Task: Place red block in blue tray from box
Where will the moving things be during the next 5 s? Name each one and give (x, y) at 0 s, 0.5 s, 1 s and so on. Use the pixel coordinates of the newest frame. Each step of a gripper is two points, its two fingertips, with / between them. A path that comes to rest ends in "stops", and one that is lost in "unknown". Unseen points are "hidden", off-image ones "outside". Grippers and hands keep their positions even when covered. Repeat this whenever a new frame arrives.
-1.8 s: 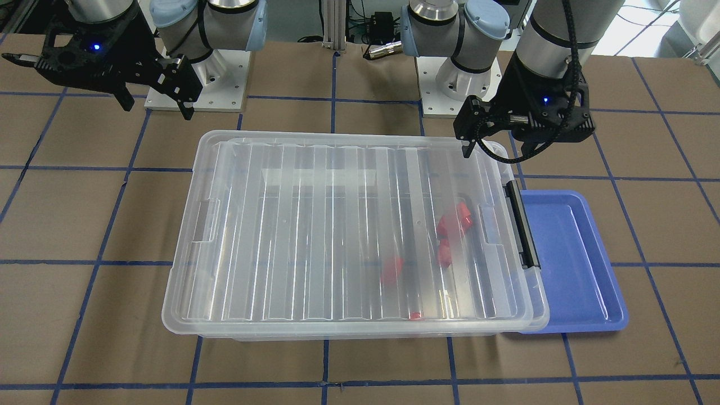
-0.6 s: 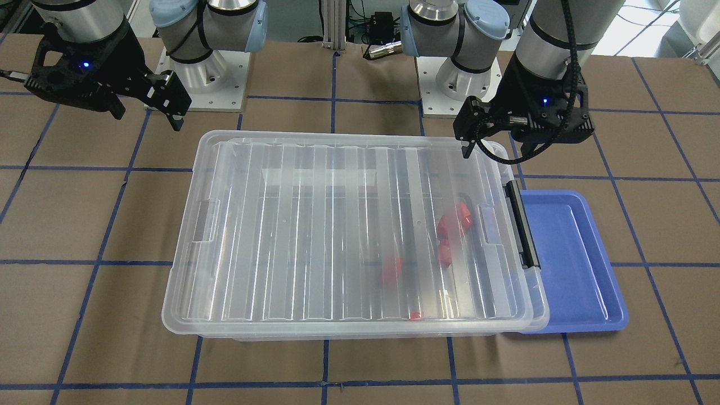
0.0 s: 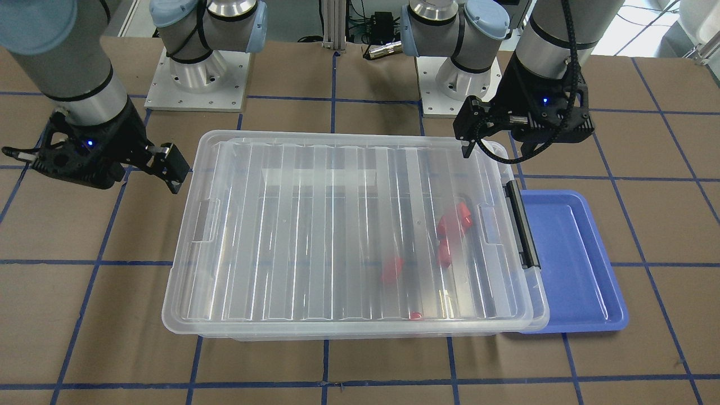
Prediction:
clear plastic lid: (348, 230) (348, 230) (348, 230) (348, 230) (348, 230) (332, 230) (314, 230) (296, 229) (277, 229) (259, 229) (241, 228)
robot's left gripper: (522, 155)/(468, 155) (522, 155)/(468, 155) (522, 155)/(468, 155) (522, 155)/(468, 155) (521, 155)/(468, 155) (521, 156)/(467, 155) (521, 156)/(467, 155) (521, 156)/(467, 155) (521, 158)/(467, 157) (523, 178)/(471, 178) (507, 211)/(459, 211)
robot's right gripper: (175, 185)/(123, 173) (185, 213)/(136, 203) (195, 218)/(148, 208) (197, 221)/(151, 212) (197, 225)/(151, 215) (190, 228)/(144, 218) (172, 229)/(124, 220) (139, 229)/(89, 222) (108, 227)/(55, 222) (87, 226)/(33, 222) (81, 225)/(27, 221)

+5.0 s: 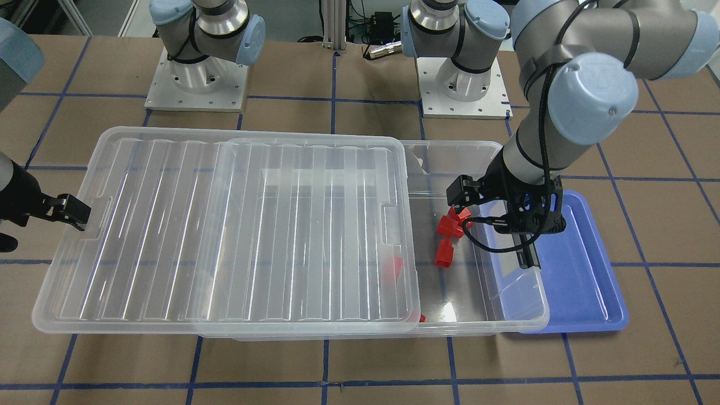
red block: (444, 255) (444, 255) (444, 255) (444, 255) (444, 255) (445, 256) (446, 256) (468, 251) (503, 243) (533, 236) (542, 244)
robot's left gripper: (508, 209)/(459, 210) (486, 244)/(441, 242) (473, 242)/(431, 239) (468, 245)/(428, 242) (465, 250)/(426, 247) (463, 256)/(426, 253) (454, 258)/(435, 257) (459, 261)/(444, 260) (475, 239)/(458, 238) (547, 232)/(530, 231) (596, 240)/(582, 237)
robot's right gripper: (81, 225)/(27, 221) (78, 226)/(23, 221) (76, 225)/(21, 221) (74, 226)/(18, 221) (68, 225)/(12, 220) (65, 225)/(8, 219) (47, 211)/outside (44, 169)/outside (55, 142)/outside (73, 134)/(12, 126) (79, 145)/(19, 137)

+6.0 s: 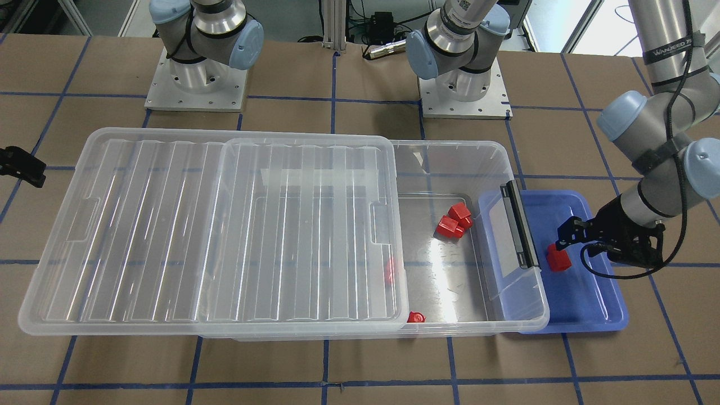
clear plastic lid: (229, 228) (229, 228) (229, 228) (230, 229) (233, 229) (257, 230) (298, 231) (323, 232) (338, 232) (347, 232) (349, 232)
robot's left gripper: (584, 254)/(559, 249) (605, 232)/(560, 223) (559, 186)/(504, 182) (525, 144)/(468, 138) (528, 151)/(469, 145) (525, 158)/(467, 152) (523, 142)/(467, 136) stops
robot's right gripper: (38, 180)/outside (43, 196)/outside (50, 204)/outside (56, 207)/(4, 199) (61, 208)/(12, 196) (83, 208)/(35, 194) (127, 211)/(81, 195) (160, 210)/(114, 195) (172, 210)/(126, 195) (179, 210)/(133, 195) (180, 210)/(134, 194)

